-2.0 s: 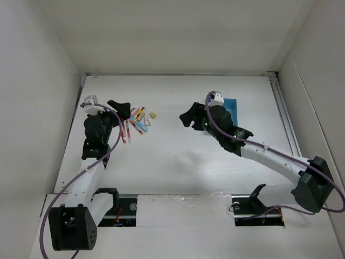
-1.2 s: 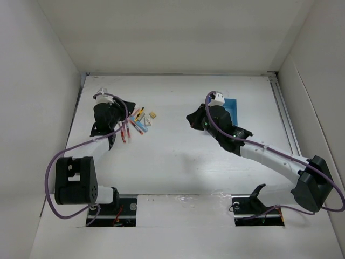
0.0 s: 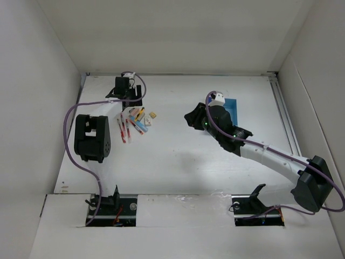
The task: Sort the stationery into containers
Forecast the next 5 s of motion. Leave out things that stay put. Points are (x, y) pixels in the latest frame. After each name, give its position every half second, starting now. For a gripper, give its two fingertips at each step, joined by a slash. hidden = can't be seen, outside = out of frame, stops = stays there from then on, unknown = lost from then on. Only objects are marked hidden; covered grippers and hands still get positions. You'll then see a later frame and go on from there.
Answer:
pink mini stapler: (134, 112) hidden hidden hidden (208, 92) (213, 94) (217, 98) (215, 111) stops
left gripper: (128, 103)/(140, 103) (128, 109)/(140, 109) (129, 112)/(137, 112) (132, 100)/(139, 101) (192, 92)/(195, 98) (209, 93)/(212, 99) (214, 96)/(217, 103) (212, 98)/(218, 105) (194, 98)/(200, 106) (154, 116)/(163, 119) (145, 121)/(155, 124)
right gripper: (184, 116)/(190, 126) (185, 116)/(190, 125) (185, 115)/(190, 125) (190, 113)/(194, 124) (228, 108)/(228, 121) (232, 108)/(232, 121) (231, 108)/(231, 121) (232, 108)/(231, 121) (232, 110)/(232, 123) (220, 111)/(220, 122) (216, 111)/(216, 122)

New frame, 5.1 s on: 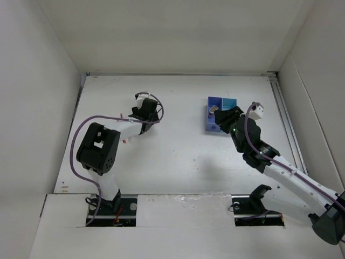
small white staple box: hidden hidden hidden hidden (219, 110) (214, 119) stops
left gripper: (143, 122)/(154, 125) (144, 121)/(151, 123) (159, 115)/(166, 118) (204, 112)/(208, 117) (218, 106)/(221, 113) (207, 107)/(211, 115) (167, 107)/(173, 112) (151, 113)/(160, 117) (149, 114)/(157, 117) (151, 114)/(157, 116) (171, 110)/(176, 114)
right gripper: (215, 111)/(216, 122) (214, 111)/(215, 122) (216, 110)/(217, 122) (226, 107)/(226, 121) (227, 108)/(228, 122) (227, 108)/(228, 122) (224, 110)/(225, 123) (218, 111)/(219, 123) (216, 112)/(217, 123) (215, 111)/(217, 123) (219, 109)/(220, 122)

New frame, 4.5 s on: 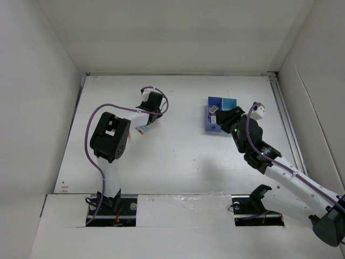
left gripper: (150, 114)/(156, 117) (171, 111)/(175, 114) (185, 108)/(189, 112) (190, 107)/(194, 112) (195, 105)/(199, 111) (191, 106)/(196, 112) (177, 109)/(182, 113) (162, 112)/(169, 114) (147, 115)/(155, 116) (137, 117)/(145, 117) (138, 117)/(147, 117)
right gripper: (215, 111)/(217, 123) (219, 109)/(220, 122) (222, 109)/(223, 122) (223, 109)/(224, 122) (225, 109)/(225, 123) (225, 109)/(225, 123) (223, 110)/(224, 123) (222, 111)/(222, 123) (220, 111)/(221, 123) stops

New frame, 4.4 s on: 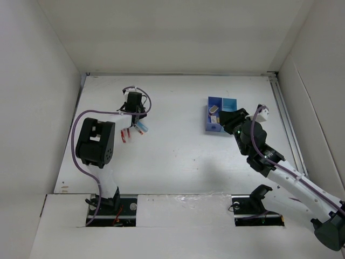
left gripper: (136, 117)/(145, 117) (138, 117)/(147, 117) (140, 118)/(149, 117) (141, 118)/(150, 117) (143, 118)/(152, 118) (143, 118)/(153, 118) (143, 118)/(152, 118) (142, 119)/(151, 119) (148, 117)/(153, 118) (183, 108)/(187, 112) (208, 105)/(210, 110)
right gripper: (219, 112)/(220, 124) (219, 112)/(220, 124) (219, 112)/(220, 124) (219, 112)/(220, 124) (218, 112)/(219, 124) (218, 112)/(219, 124) (217, 112)/(218, 124) (217, 112)/(218, 124) (218, 112)/(220, 124) (225, 110)/(226, 124) (229, 109)/(230, 124)

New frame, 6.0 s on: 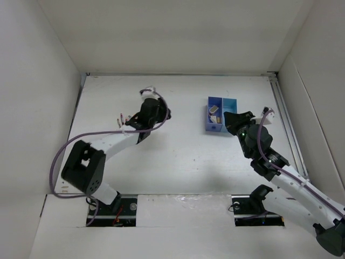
yellow utility knife: hidden hidden hidden hidden (140, 114) (141, 114) (143, 114) (150, 112) (182, 104) (210, 106) (213, 109)
left gripper: (165, 108)/(170, 117) (141, 120)/(150, 125) (142, 115)/(149, 120) (148, 112)/(156, 114) (146, 109)/(155, 110) (143, 109)/(151, 109) (143, 110)/(147, 110) (148, 108)/(151, 108) (182, 97)/(185, 97) (210, 97)/(212, 99) (200, 92)/(206, 98)
right gripper: (224, 112)/(226, 126) (216, 113)/(218, 125) (214, 113)/(216, 124) (213, 112)/(215, 124) (213, 112)/(215, 124) (213, 112)/(215, 124) (213, 112)/(215, 124) (212, 112)/(214, 124) (213, 112)/(215, 123) (219, 108)/(221, 121) (220, 109)/(221, 122)

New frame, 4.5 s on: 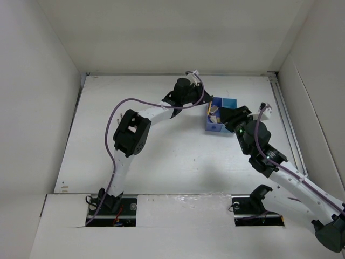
yellow utility knife: (210, 106) (213, 109) (215, 113) (216, 114) hidden hidden hidden hidden hidden hidden hidden
left gripper: (210, 98)/(212, 99) (200, 92)/(206, 98) (190, 86)/(200, 98) (162, 86)/(179, 96) (139, 108)/(148, 115) (140, 112)/(147, 117) (131, 117)/(139, 119) (130, 121)/(140, 120) (130, 120)/(139, 118) (133, 120)/(142, 117) (135, 120)/(144, 115)
right gripper: (219, 108)/(220, 121) (220, 109)/(221, 122) (220, 110)/(221, 123) (218, 112)/(220, 124) (209, 113)/(212, 125) (208, 113)/(211, 125) stops

